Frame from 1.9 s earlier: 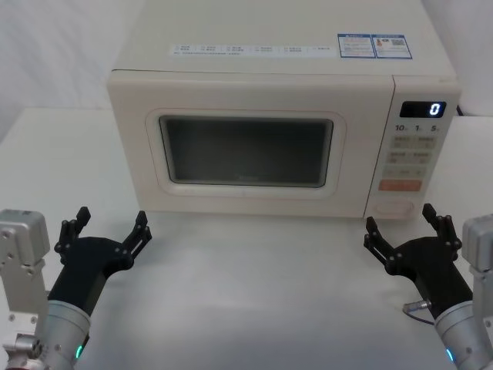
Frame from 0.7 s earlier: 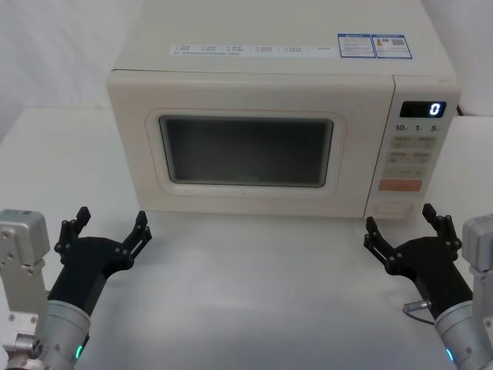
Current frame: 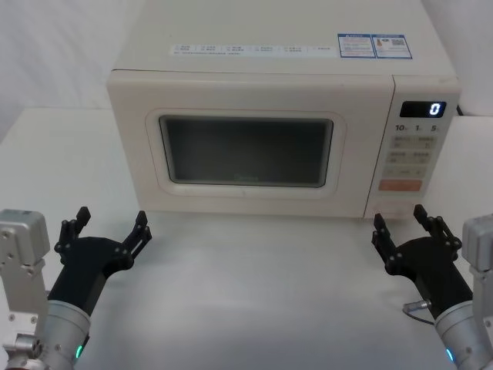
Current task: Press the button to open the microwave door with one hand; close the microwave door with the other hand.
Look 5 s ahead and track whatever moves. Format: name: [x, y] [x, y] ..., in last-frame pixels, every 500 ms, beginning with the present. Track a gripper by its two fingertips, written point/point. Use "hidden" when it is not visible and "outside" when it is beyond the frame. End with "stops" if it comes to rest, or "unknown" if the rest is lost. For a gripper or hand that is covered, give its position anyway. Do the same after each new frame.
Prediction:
right gripper: [378, 217]/[418, 207] [392, 215]/[407, 212] [398, 215]/[404, 214] [398, 215]/[404, 214] [393, 206]/[399, 206] [382, 220]/[389, 219] [381, 225]/[387, 225] [381, 220]/[387, 220] [381, 214]/[387, 214] [385, 209]/[391, 209] [388, 205]/[394, 205]

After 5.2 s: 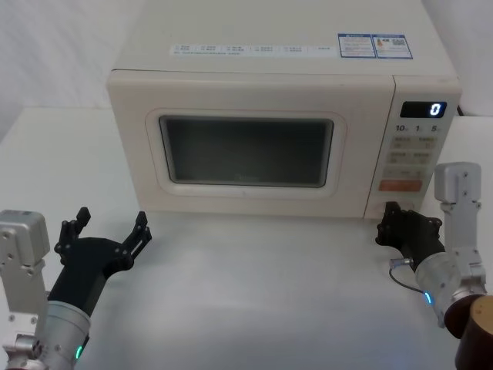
cream microwave door: [251, 144] [251, 144] [251, 153] [251, 163] [229, 205] [178, 225] [153, 224] stops
right gripper: [388, 203]/[394, 203] [390, 200]/[396, 200] [388, 201]/[395, 201] [387, 202]/[393, 202] [387, 201]/[394, 201] [394, 203]/[400, 203] [396, 207]/[402, 207] [429, 190]/[435, 189] [488, 163]/[491, 161] outside outside

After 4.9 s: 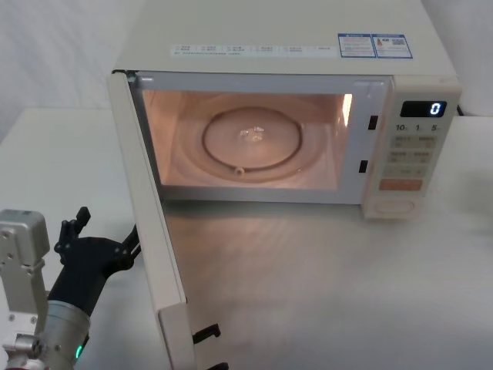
left gripper: [85, 210]/[142, 214] [85, 210]/[142, 214] [85, 210]/[142, 214] [85, 210]/[142, 214] [85, 210]/[142, 214] [87, 209]/[139, 213] [96, 210]/[130, 213] [106, 212]/[119, 213] [105, 213]/[111, 214] [85, 215]/[92, 216] [76, 229]/[83, 231]

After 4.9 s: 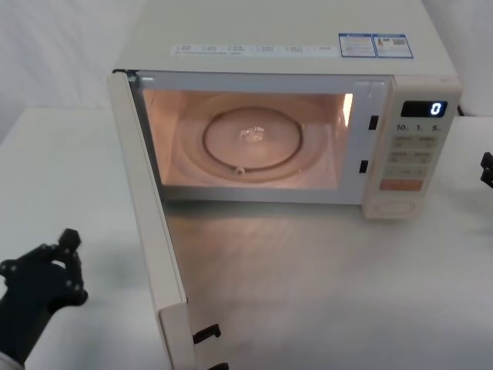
cream microwave door: [153, 224] [153, 224] [161, 226] [195, 220] [223, 206] [242, 185] [249, 172] [251, 162] [252, 155] [252, 150] [252, 147]
left gripper: [69, 231]/[75, 233] [103, 219]/[111, 224] [134, 217]/[142, 226] [192, 206]/[198, 214] [242, 187]/[248, 195] [288, 166]/[294, 173] [336, 155]/[342, 161] [351, 138]/[356, 145] [355, 127]/[360, 134] [356, 119]/[362, 125] [355, 113]/[361, 118]

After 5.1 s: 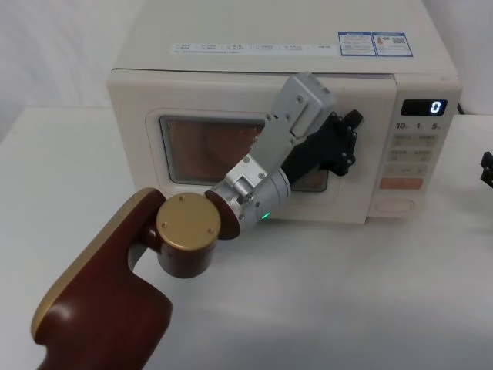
left gripper: [355, 112]/[360, 117] [354, 104]/[360, 109] [353, 108]/[358, 114] [307, 127]/[312, 132] [203, 150]/[209, 152] [92, 162]/[98, 162] [63, 179]/[69, 179] [58, 195]/[65, 195] [67, 196]/[73, 196] [65, 195]/[74, 195] [58, 194]/[81, 193]

